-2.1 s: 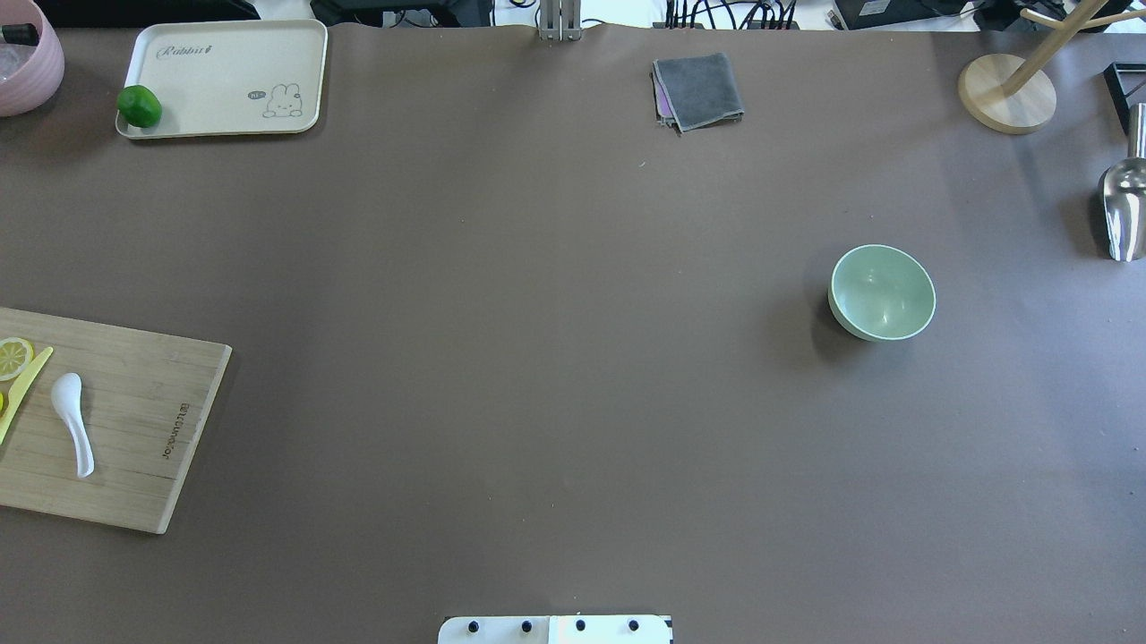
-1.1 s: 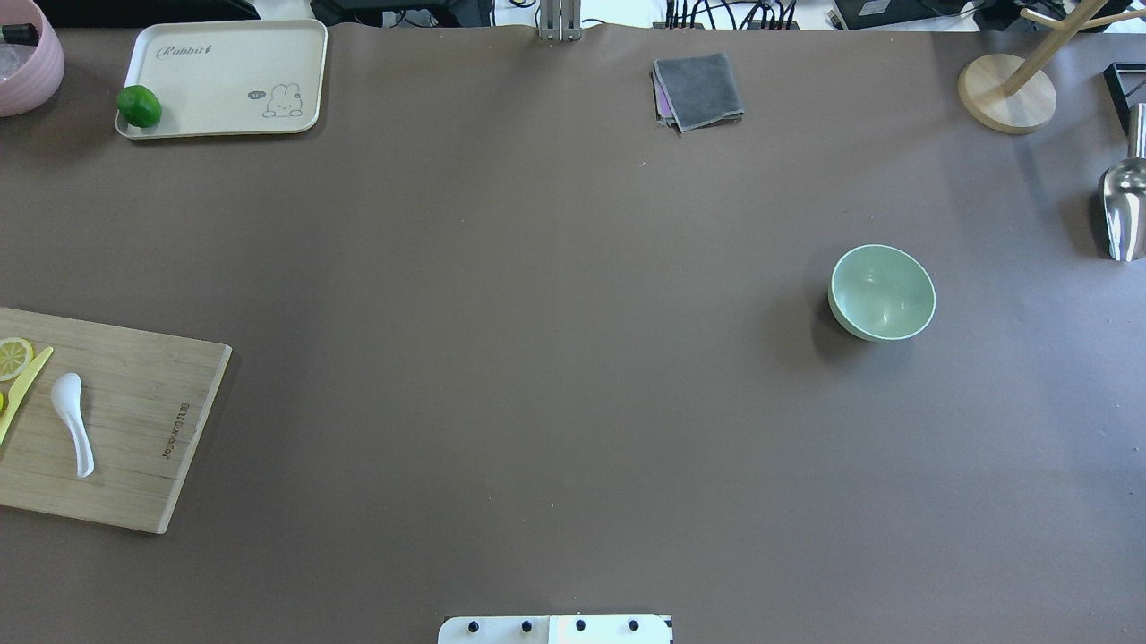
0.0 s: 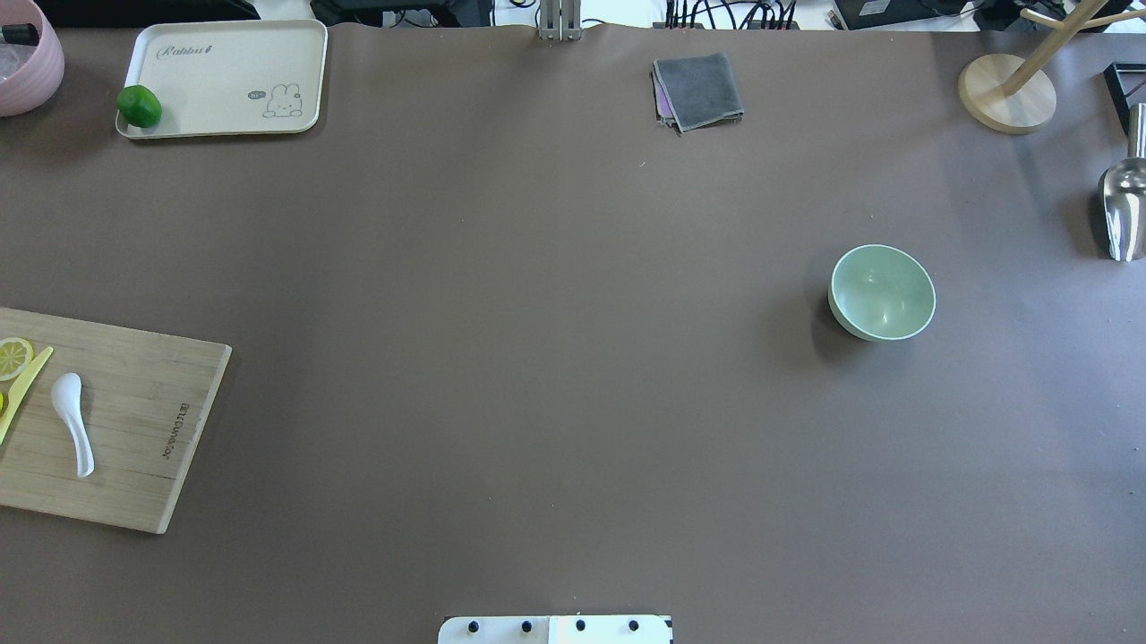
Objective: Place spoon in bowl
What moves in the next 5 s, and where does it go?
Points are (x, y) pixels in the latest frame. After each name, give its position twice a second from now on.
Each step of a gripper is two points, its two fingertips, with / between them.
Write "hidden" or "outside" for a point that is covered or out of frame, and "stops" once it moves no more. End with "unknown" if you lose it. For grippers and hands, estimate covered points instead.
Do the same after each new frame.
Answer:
light green bowl: (881, 293) (881, 293) (881, 293) (881, 293) (881, 293) (881, 293) (881, 293) (881, 293) (881, 293) (881, 293) (846, 259)
robot's right gripper: outside outside outside outside outside (1105, 201)/outside (997, 232)/(1052, 221) (916, 259)/(971, 248) (897, 281)/(951, 270) (902, 285)/(927, 279) (895, 264)/(897, 263)

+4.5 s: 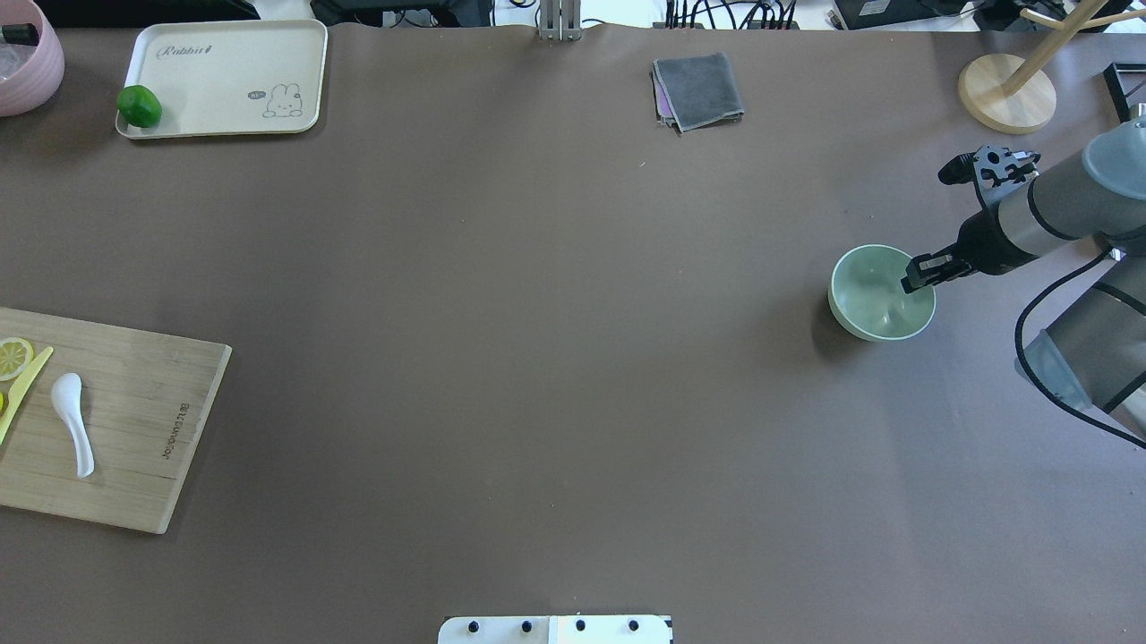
light green bowl: (881, 293) (843, 257) (747, 249) (617, 258) (559, 293) (552, 302) stops
robot's left gripper: outside outside outside/(5, 147) outside/(31, 150) outside/(44, 152) (35, 144)/(90, 159) (102, 179)/(156, 185) (49, 261)/(111, 261) outside/(45, 314) (14, 373)/(86, 354) (48, 406)/(120, 384)
robot's right gripper: (903, 284)/(924, 280) (892, 261)/(895, 260) (777, 225)/(780, 225) (651, 248)/(653, 248) (605, 291)/(608, 291) (599, 295)/(603, 295) (606, 228)/(659, 232) (710, 162)/(772, 161) (769, 142)/(830, 139) (800, 144)/(861, 147) (821, 140)/(883, 146)

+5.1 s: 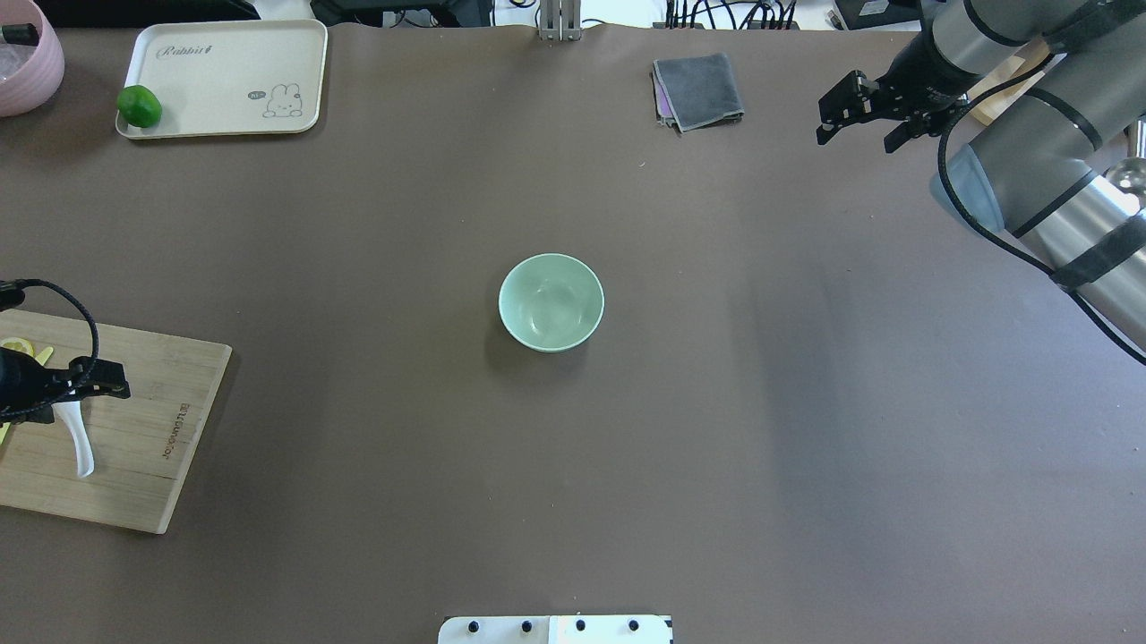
robot's left gripper: (53, 412)/(124, 390) (48, 441)/(121, 417) (43, 454)/(112, 432) (53, 460)/(112, 442) (54, 461)/(103, 446) (53, 462)/(100, 448) (55, 465)/(101, 451) (59, 468)/(102, 455) (61, 471)/(103, 459) stops
robot's right gripper: (822, 139)/(884, 146) (836, 142)/(899, 149) (841, 153)/(907, 159) (838, 156)/(905, 161) (836, 157)/(903, 163) stops

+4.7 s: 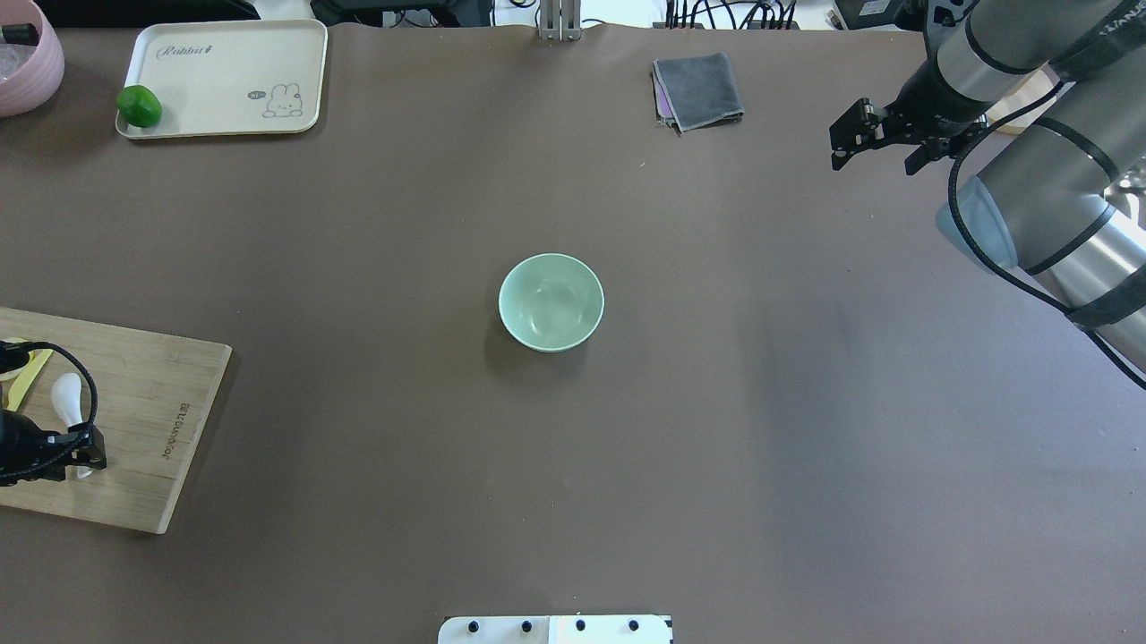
white soup spoon: (73, 420) (75, 420) (76, 418) (84, 386) (194, 291) (368, 236) (455, 272) (503, 310) (533, 323) (545, 321) (550, 316)
robot's left gripper: (63, 471)/(101, 460) (68, 472)/(101, 463) (79, 470)/(94, 466) (87, 447)/(102, 442) (174, 353)/(187, 349) (383, 280)/(397, 276) (465, 339)/(479, 336) (502, 373)/(516, 371) (533, 379)/(547, 378) (541, 375)/(555, 375) (545, 369)/(559, 369)
robot's right gripper: (837, 164)/(905, 168) (840, 166)/(907, 170) (838, 169)/(908, 173) (838, 173)/(908, 177) (855, 189)/(926, 193) (865, 198)/(936, 202) (869, 199)/(941, 204) (870, 200)/(942, 204) stops

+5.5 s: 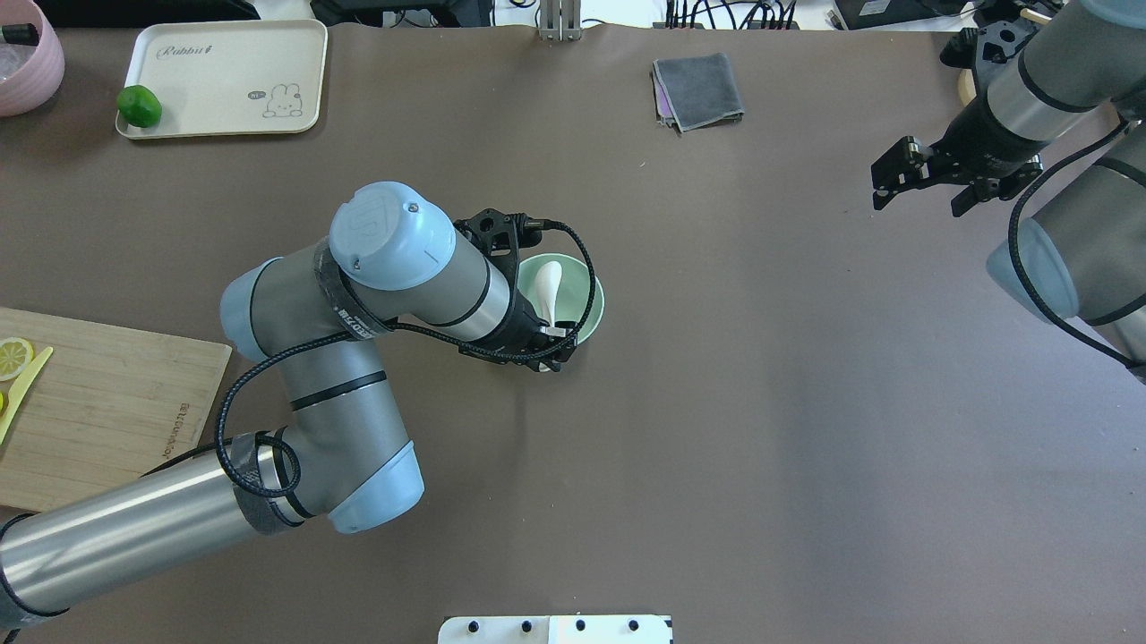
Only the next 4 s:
robot's left gripper: (543, 363)/(558, 363) (524, 346)/(583, 345) (462, 261)/(530, 270) (276, 138)/(344, 165) (29, 77)/(101, 99) outside outside outside outside
robot's right gripper: (877, 203)/(950, 209) (880, 203)/(952, 209) (925, 203)/(999, 206) (1047, 222)/(1122, 219) outside outside outside outside outside

